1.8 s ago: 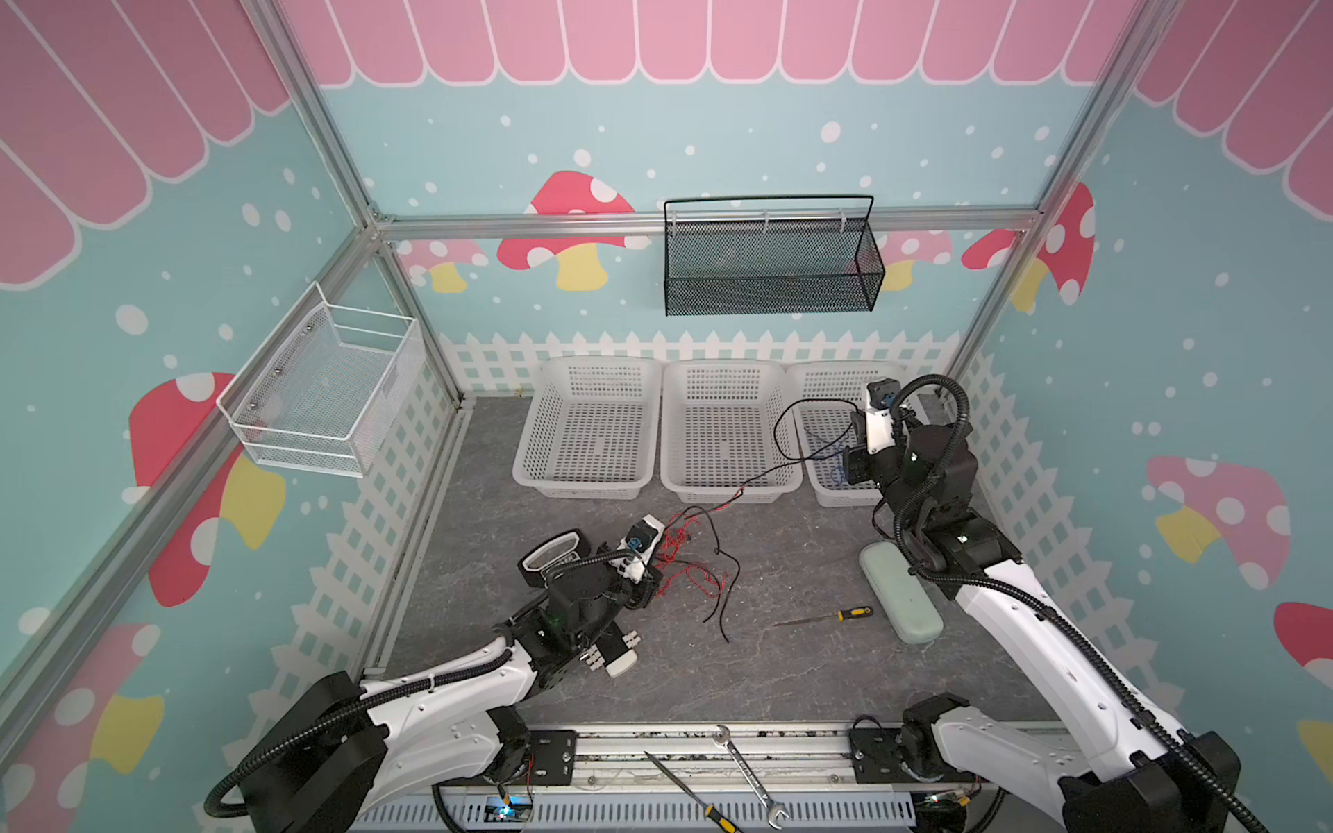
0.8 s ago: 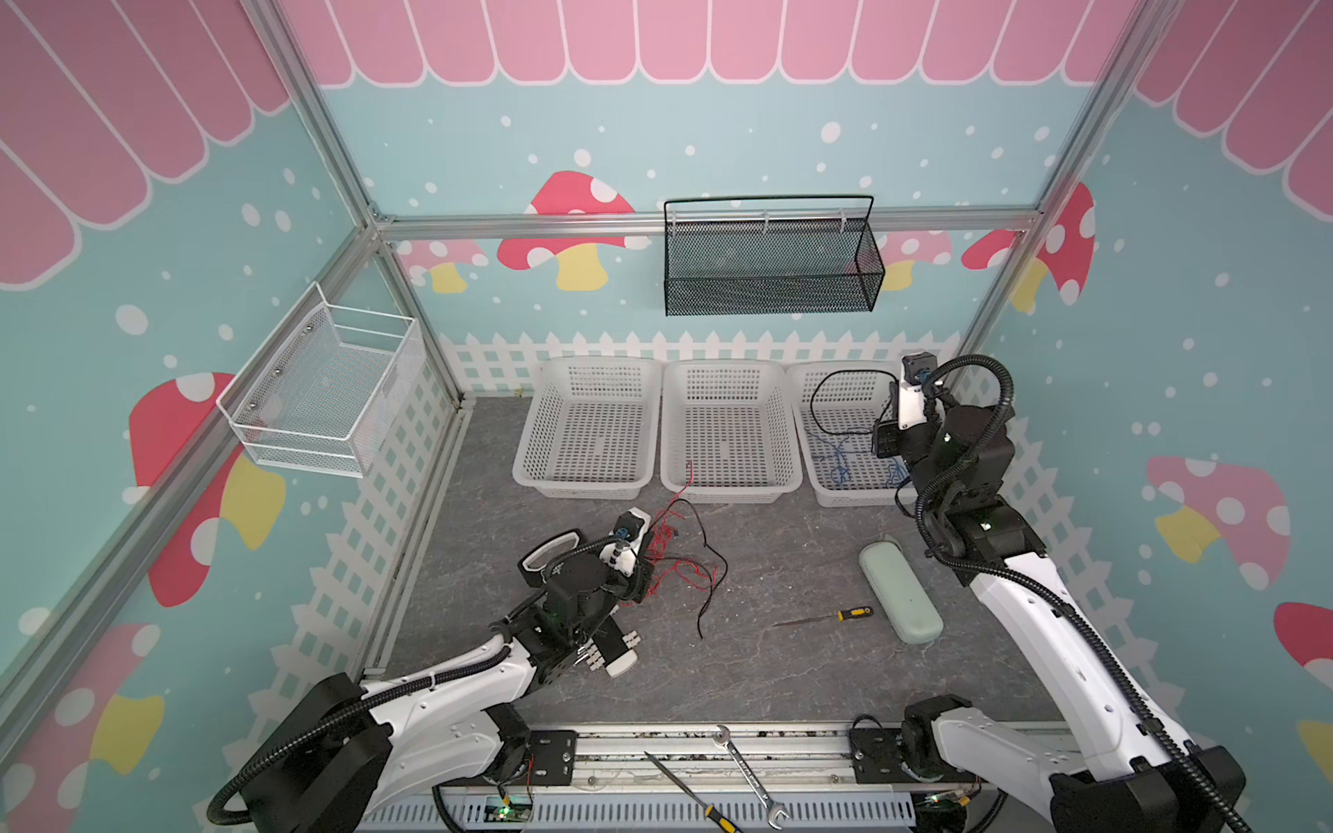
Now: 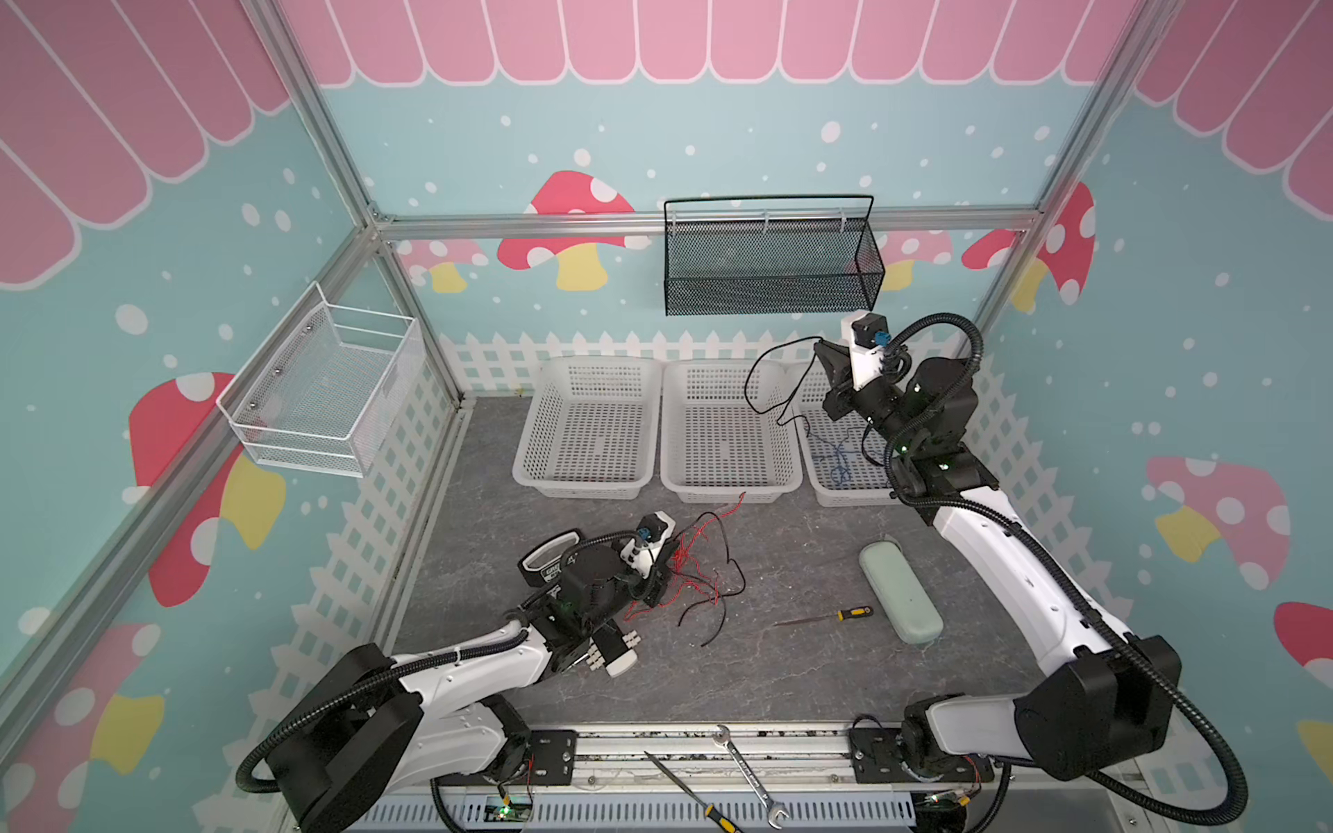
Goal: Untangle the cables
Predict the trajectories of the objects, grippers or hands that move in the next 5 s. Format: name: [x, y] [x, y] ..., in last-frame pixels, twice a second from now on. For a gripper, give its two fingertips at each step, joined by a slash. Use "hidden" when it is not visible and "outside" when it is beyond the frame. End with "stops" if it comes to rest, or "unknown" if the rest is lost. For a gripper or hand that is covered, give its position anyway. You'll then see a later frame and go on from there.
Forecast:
black cable: [783, 381] [754, 392] [739, 439] [729, 445] stops
black cable: [712, 573] [712, 573] [712, 573] [712, 573] [714, 566] [716, 563] [718, 564] [722, 537] [724, 506] [717, 482] [713, 449]
red cable: [677, 558] [679, 558] [681, 558] [681, 558] [681, 553] [682, 549] [685, 548] [691, 548] [699, 548] [706, 553] [706, 564]
red cable: [692, 544] [696, 544] [696, 544] [696, 544] [694, 542] [696, 541] [699, 541] [709, 545] [720, 548] [726, 554] [731, 569]
red cable: [681, 587] [681, 587] [681, 587] [681, 587] [685, 581] [689, 575] [691, 571] [713, 561] [735, 553] [742, 561] [766, 583]
robot's right gripper: [817, 345]/[819, 345] [783, 360]/[784, 359] [757, 415]/[764, 411] [753, 420]/[766, 411] [730, 468]/[741, 455] [722, 512]/[733, 496] [722, 515]/[723, 514] [729, 495]/[729, 494] [735, 454]/[735, 452] [738, 438]/[738, 436] [738, 395]/[740, 393]

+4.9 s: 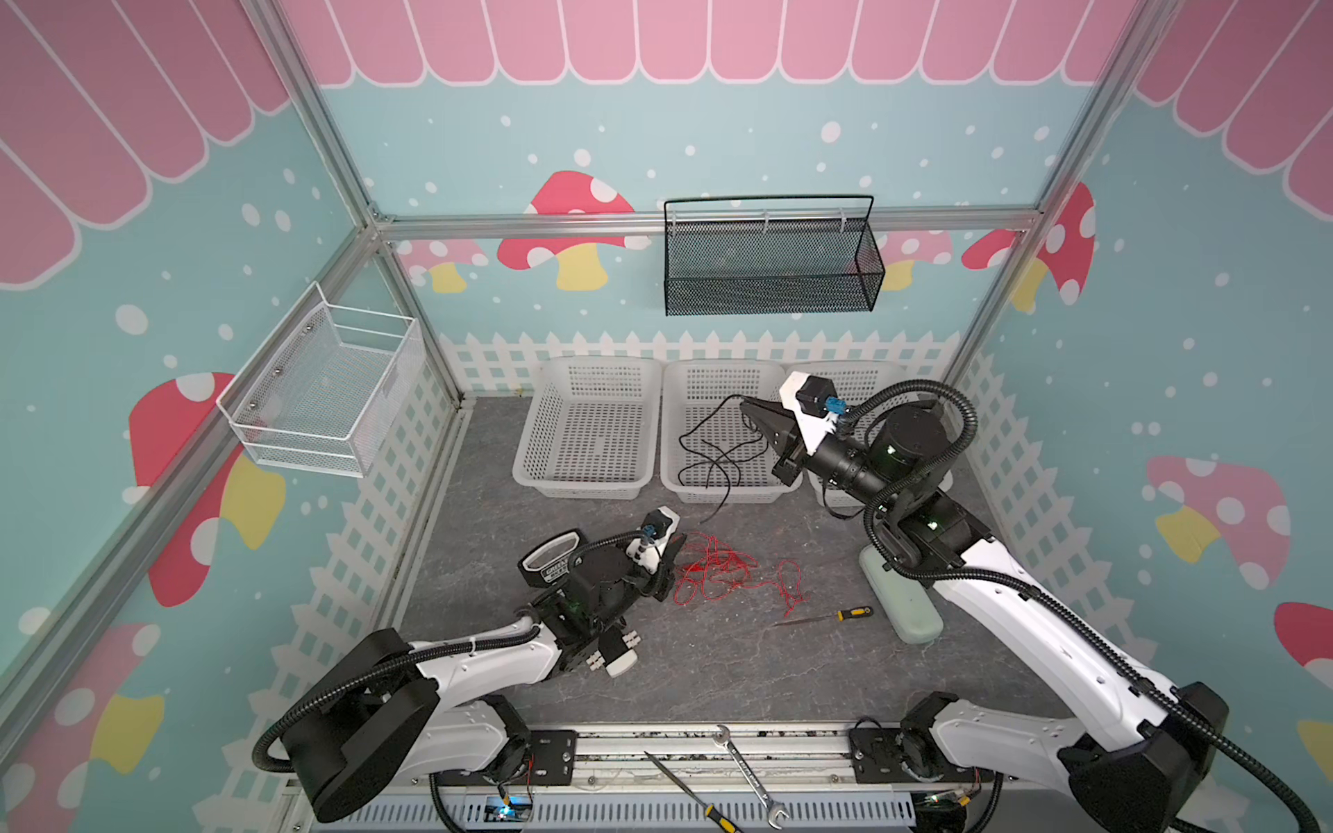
robot's left gripper: [676, 531]/[685, 537] [671, 528]/[680, 535] [665, 529]/[674, 535] [661, 530]/[679, 543] [654, 528]/[693, 557] [654, 531]/[698, 563] [655, 542]/[697, 569] [665, 552]/[698, 571] [676, 554]/[699, 567] [686, 563]/[687, 563] [686, 528]/[687, 529]
robot's right gripper: [743, 404]/[744, 402] [721, 380]/[722, 378] [747, 385]/[748, 385] [735, 414]/[751, 404] [740, 476]/[757, 463] [755, 542]/[772, 528] [752, 571]/[769, 558] [745, 556]/[762, 543] stops

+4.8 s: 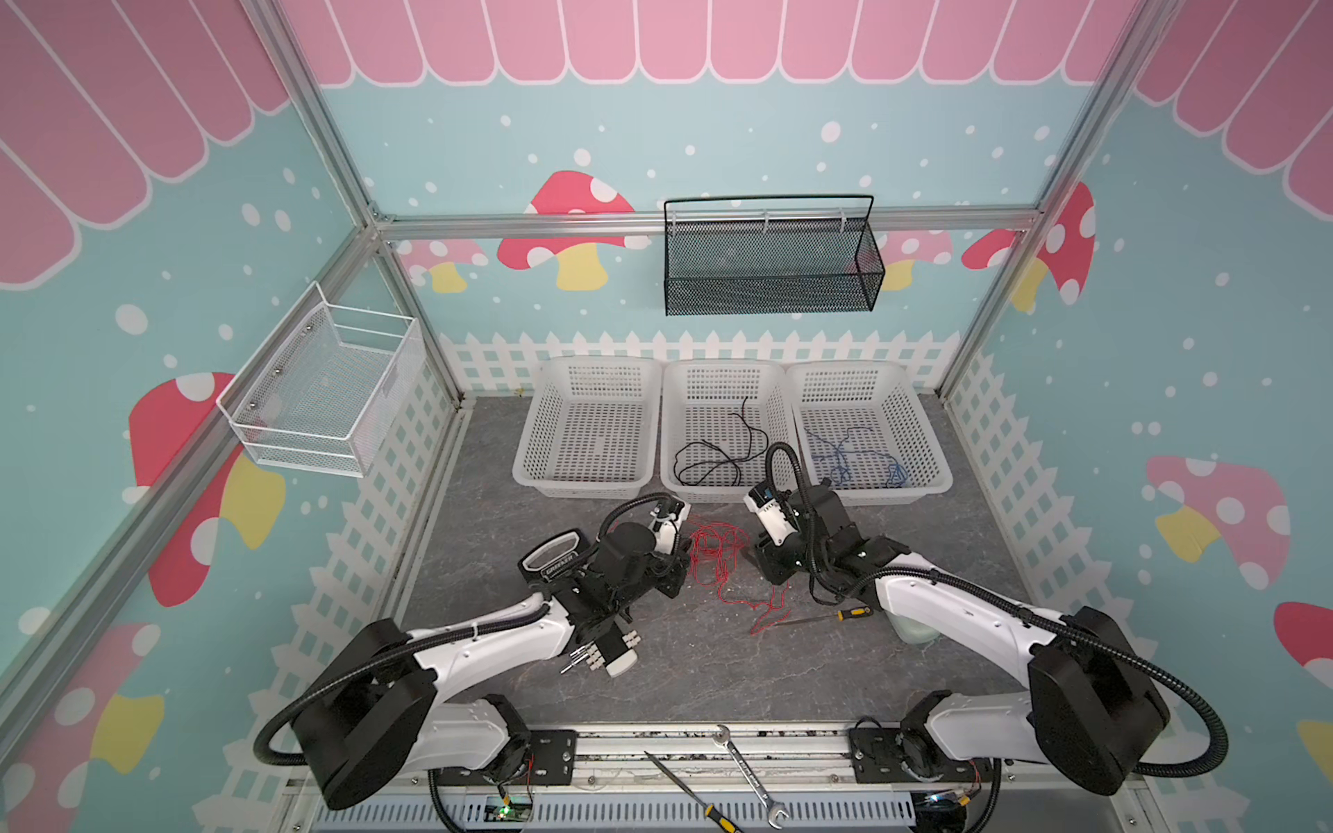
red cable: [708, 546] [706, 538] [704, 530] [704, 529] [703, 528] [700, 525] [669, 509] [614, 468] [580, 418] [603, 431] [617, 439]
robot's left gripper: [688, 542]/[689, 542] [679, 518]/[680, 518] [682, 523]/[684, 524] [683, 521]/[684, 522] [686, 521]/[687, 521] [687, 520]/[688, 521] [661, 507]/[663, 508] [621, 484]/[622, 484] [580, 419]/[581, 419] [598, 402]/[599, 401] [593, 413]/[613, 410]
robot's right gripper: [742, 552]/[760, 539] [749, 547]/[768, 531] [747, 534]/[766, 515] [734, 542]/[754, 524] [726, 532]/[745, 515] [722, 520]/[728, 516] [728, 520]/[729, 519] [748, 528]/[749, 527] stops

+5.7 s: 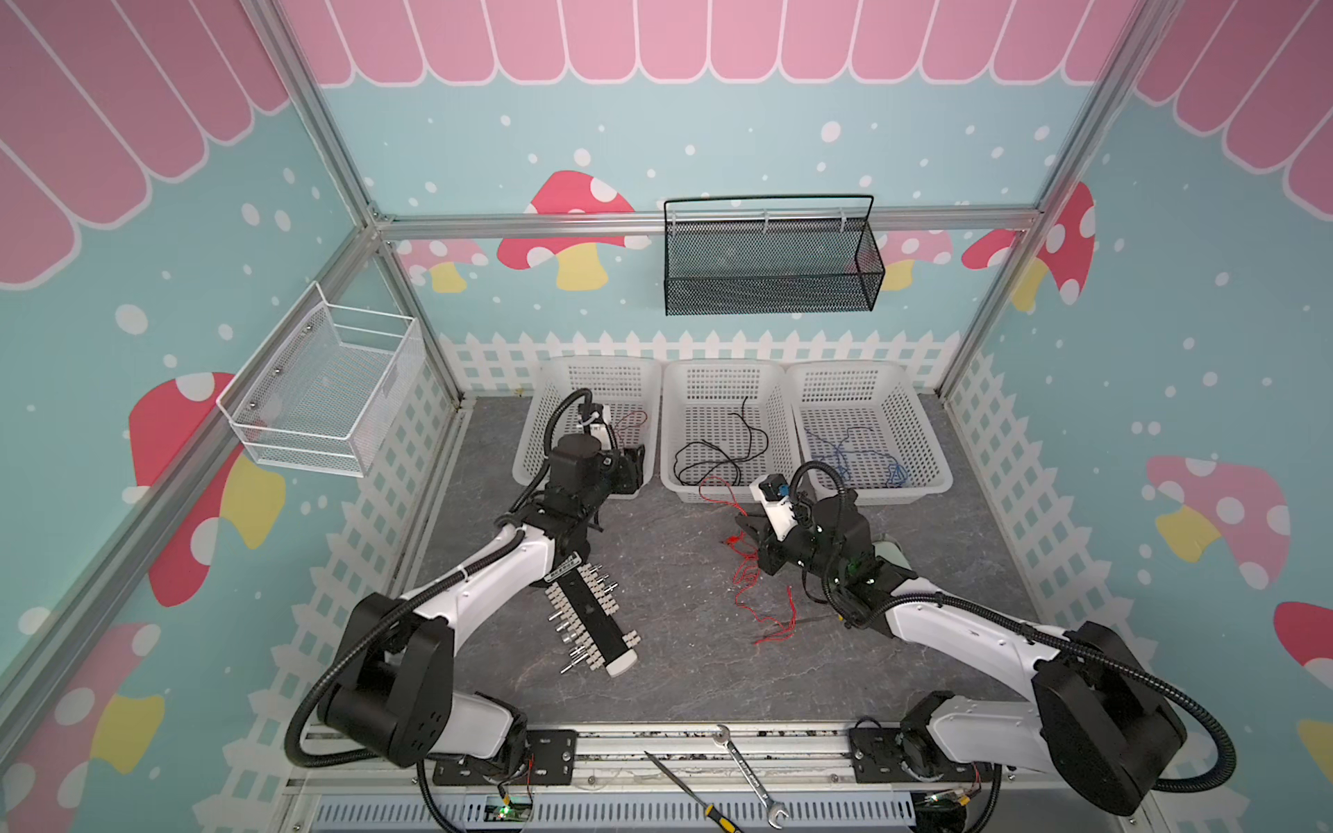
red cable: [737, 537] [729, 539] [721, 539] [717, 538] [715, 536] [714, 535] [704, 514] [702, 508] [707, 507] [710, 506] [687, 483]
red cable: [764, 596] [758, 594] [748, 589] [746, 588] [744, 585] [744, 583] [734, 575] [731, 569] [732, 564] stops
robot's left gripper: [610, 448]/[642, 447] [650, 505]/[677, 515] [687, 499]/[710, 509] [704, 483]/[722, 491] [726, 491]/[727, 492] [717, 489]/[718, 489] [712, 465]/[714, 465] [712, 468]/[714, 469] [726, 464]/[727, 465] [735, 465]/[736, 465] [703, 449]/[705, 449]
robot's right gripper: [738, 519]/[739, 518] [726, 511]/[727, 510] [715, 508]/[716, 507] [711, 509]/[712, 508] [711, 512]/[714, 508] [709, 519]/[723, 503] [720, 549]/[734, 533] [718, 554]/[731, 540] [717, 555]/[731, 541] [715, 548]/[724, 539] [723, 546]/[728, 542]

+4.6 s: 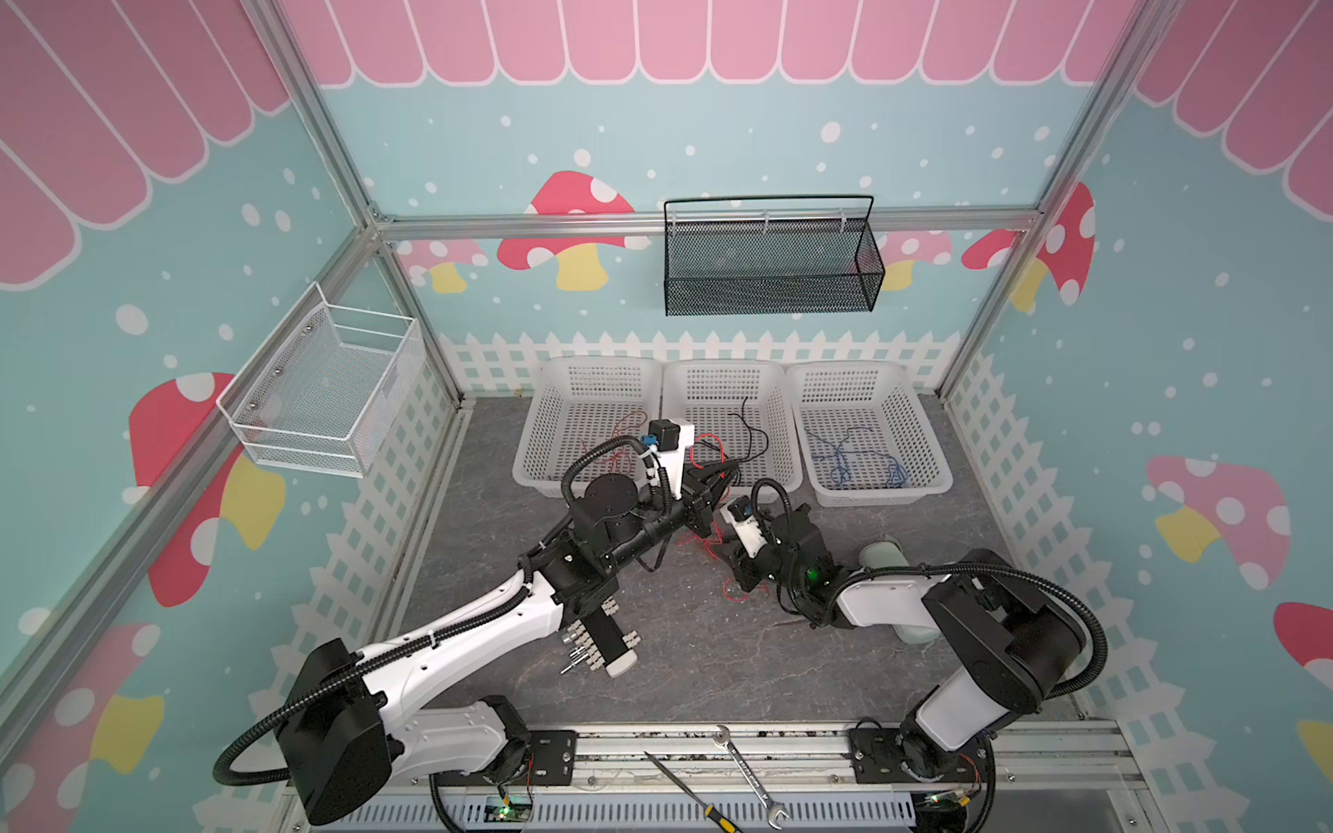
red cable: [710, 506] [681, 477] [623, 485] [648, 491] [681, 486] [684, 482] [681, 479] [681, 478] [674, 466] [649, 428] [612, 402]
red cable: [731, 558] [731, 558] [629, 596] [639, 589] [679, 581] [687, 576] [687, 573] [687, 572] stops
robot's left gripper: [735, 464]/[736, 465] [688, 442]/[690, 443] [651, 430]/[652, 431] [681, 444]/[683, 445] [717, 439]/[718, 441] [722, 441]/[723, 442] [725, 442]/[726, 443] [724, 441]/[725, 442] [716, 429]/[717, 430] [664, 378]/[666, 380] [609, 352]/[611, 352]
robot's right gripper: [714, 548]/[722, 541] [729, 547]/[730, 546] [731, 554]/[738, 549] [705, 538]/[716, 526] [702, 539]/[714, 526] [720, 557]/[734, 543] [731, 564]/[748, 549] [722, 580]/[733, 567] [727, 573]/[728, 572] stops

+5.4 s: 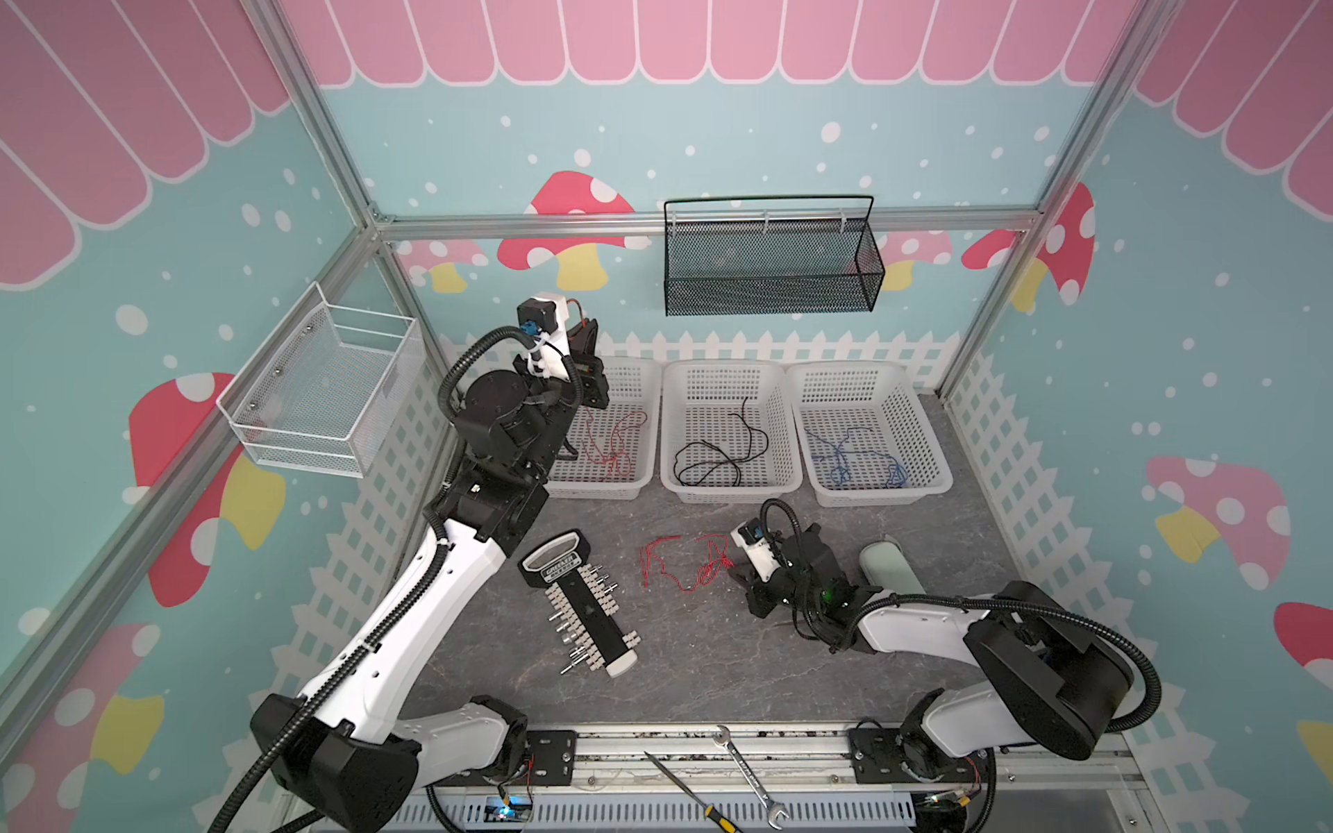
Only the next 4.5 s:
red cable: [583, 381] [591, 410] [612, 450] stops
red cable: [687, 560] [687, 560] [687, 558] [687, 558] [687, 558] [672, 526] [647, 491] [612, 465] [589, 450] [589, 459]
robot's left gripper: [591, 323]/[593, 323] [591, 338]/[593, 338] [606, 411]/[607, 411] [593, 424]/[614, 421] [577, 414]/[627, 407] [564, 456]/[617, 452] [514, 479]/[572, 465] [498, 488]/[556, 472] [514, 494]/[569, 479] [510, 496]/[564, 480]
robot's right gripper: [730, 571]/[731, 571] [730, 571]/[731, 570] [729, 568]/[730, 567] [729, 568]/[730, 567] [729, 567]/[729, 566] [720, 550]/[721, 549] [693, 480]/[694, 479] [644, 440]/[645, 439] [624, 448]/[626, 446] [620, 448]/[628, 439]

